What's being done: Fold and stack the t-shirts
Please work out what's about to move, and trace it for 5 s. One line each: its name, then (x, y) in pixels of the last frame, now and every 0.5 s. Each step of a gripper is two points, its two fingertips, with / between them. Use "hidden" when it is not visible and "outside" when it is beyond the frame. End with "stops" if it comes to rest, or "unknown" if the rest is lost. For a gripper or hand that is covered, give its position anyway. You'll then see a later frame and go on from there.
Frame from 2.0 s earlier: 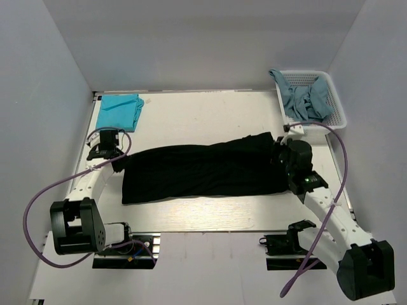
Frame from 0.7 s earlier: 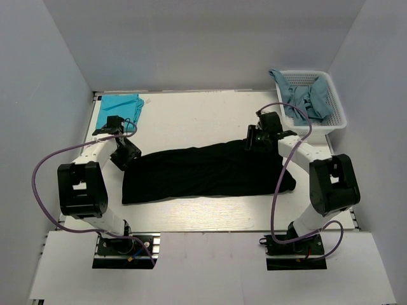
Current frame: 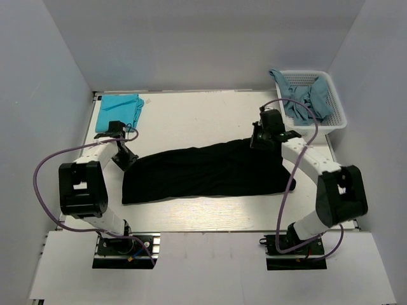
black t-shirt: (212, 171) (212, 171) (212, 171) (212, 171) (212, 171) (212, 171) (211, 172) (203, 165) (197, 160) (197, 160) (200, 158)
robot's left gripper: (135, 170)/(135, 170) (127, 150)/(127, 150) (127, 171)/(133, 164) (136, 156)/(143, 149) (143, 166)/(150, 159) (141, 163)/(149, 156) (146, 187)/(154, 182) (165, 218)/(171, 214) (191, 188)/(209, 185) (156, 169)/(178, 164) (147, 161)/(169, 154)
robot's right gripper: (251, 143)/(251, 143) (254, 146)/(254, 146) (250, 188)/(263, 188) (244, 154)/(262, 156) (247, 173)/(266, 176) (248, 159)/(267, 164) (240, 164)/(258, 168) (218, 130)/(234, 131) (207, 108)/(222, 104) (199, 135)/(216, 133) (198, 154)/(214, 153)

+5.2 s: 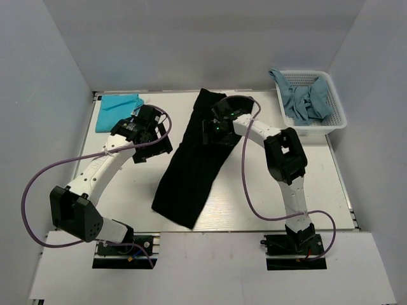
black t-shirt: (202, 157) (233, 139) (238, 139) (238, 139) (238, 140) (234, 152) (232, 159) stops
robot's left gripper: (147, 160)/(168, 152) (164, 171)/(184, 166) (197, 181)/(214, 180) (217, 194)/(229, 195) (226, 194)/(226, 194) (212, 207)/(212, 207) (197, 222)/(215, 221) (201, 188)/(223, 189) (212, 123)/(230, 123) (217, 121)/(233, 121) (214, 122)/(230, 121)
robot's right gripper: (204, 147)/(221, 148) (235, 123)/(251, 124) (246, 138)/(265, 142) (262, 185)/(278, 192) (260, 197)/(260, 197) (257, 211)/(257, 211) (255, 222)/(256, 223) (246, 196)/(263, 199) (220, 191)/(235, 187) (214, 179)/(222, 178) (214, 175)/(221, 175)

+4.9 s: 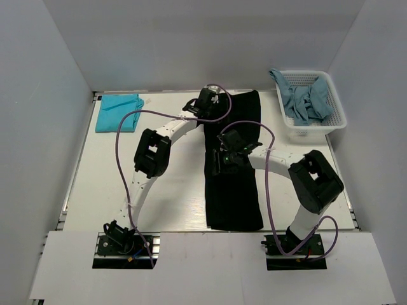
black t-shirt: (232, 160) (232, 160) (232, 160) (232, 160) (233, 160) (233, 160) (233, 159) (232, 156) (230, 151) stops
robot's left gripper: (213, 121)/(229, 120) (215, 121)/(231, 121) (215, 121)/(231, 121) (216, 121)/(231, 120) (216, 121)/(232, 120) (217, 121)/(232, 120) (217, 121)/(232, 120) (220, 113)/(234, 112) (213, 111)/(228, 108) (191, 116)/(210, 112) (189, 212)/(204, 209)
robot's right gripper: (212, 175)/(219, 174) (215, 177)/(222, 177) (217, 177)/(223, 177) (218, 177)/(221, 177) (218, 172)/(218, 172) (227, 172)/(227, 172) (229, 169)/(233, 169) (223, 167)/(227, 167) (222, 177)/(239, 175) (246, 192)/(264, 198) (246, 208)/(262, 214)

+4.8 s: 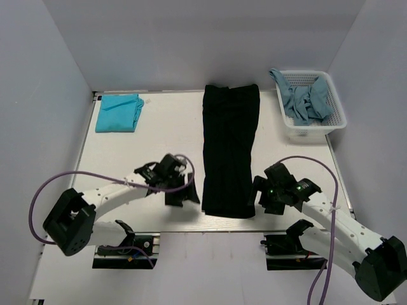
black t-shirt: (229, 150) (229, 150) (228, 151) (226, 156) (227, 145) (227, 134) (227, 131) stops
robot's left gripper: (184, 204)/(200, 201) (200, 214)/(212, 213) (209, 207)/(209, 207) (201, 215)/(201, 215) (209, 192)/(209, 192) (207, 140)/(207, 140) (212, 119)/(212, 119) (206, 113)/(221, 111) (189, 139)/(206, 138) (195, 157)/(204, 156) (201, 158)/(201, 158)
robot's right gripper: (246, 204)/(264, 210) (245, 209)/(258, 213) (251, 213)/(251, 213) (249, 218)/(249, 218) (246, 201)/(246, 201) (245, 150)/(245, 150) (246, 132)/(246, 132) (237, 117)/(253, 123) (244, 150)/(260, 155) (242, 165)/(253, 166) (244, 164)/(244, 164)

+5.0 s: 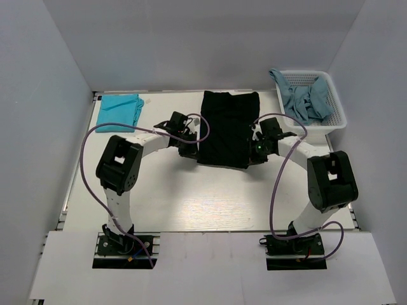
black t-shirt: (228, 129) (224, 147) (222, 153) (221, 145) (224, 137) (227, 134) (221, 147) (212, 164) (205, 176) (204, 173) (204, 171)
robot's left gripper: (200, 158)/(200, 158) (192, 173)/(192, 173) (192, 166)/(192, 166) (195, 128)/(195, 128) (201, 112)/(201, 112) (207, 110)/(207, 110) (193, 127)/(193, 127) (176, 176)/(176, 176) (174, 159)/(174, 159) (177, 147)/(177, 147) (178, 144)/(185, 141)
robot's right gripper: (245, 164)/(245, 164) (248, 187)/(248, 187) (247, 171)/(247, 171) (248, 139)/(248, 139) (251, 125)/(251, 125) (255, 129)/(255, 129) (250, 149)/(250, 149) (240, 189)/(240, 189) (239, 166)/(239, 166) (237, 160)/(237, 160) (235, 154)/(238, 155)

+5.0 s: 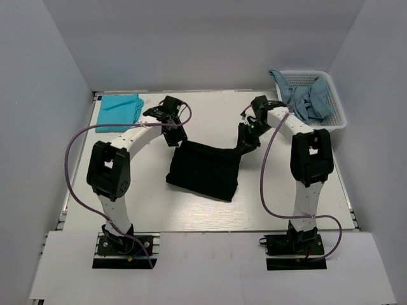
robot's left gripper: (178, 144)/(185, 141) (177, 142)/(195, 134) (181, 180)/(197, 173) (179, 164)/(196, 159) (189, 151)/(205, 147) (180, 154)/(197, 149) (173, 128)/(191, 122) (184, 181)/(198, 174) (180, 190)/(194, 182) (166, 159)/(184, 153) (166, 177)/(185, 172)
robot's right gripper: (235, 154)/(238, 155) (225, 152)/(238, 154) (216, 174)/(225, 177) (217, 160)/(228, 162) (213, 147)/(224, 150) (215, 145)/(224, 152) (217, 133)/(228, 136) (212, 182)/(221, 183) (218, 190)/(224, 193) (225, 162)/(237, 160) (235, 158)/(251, 157)

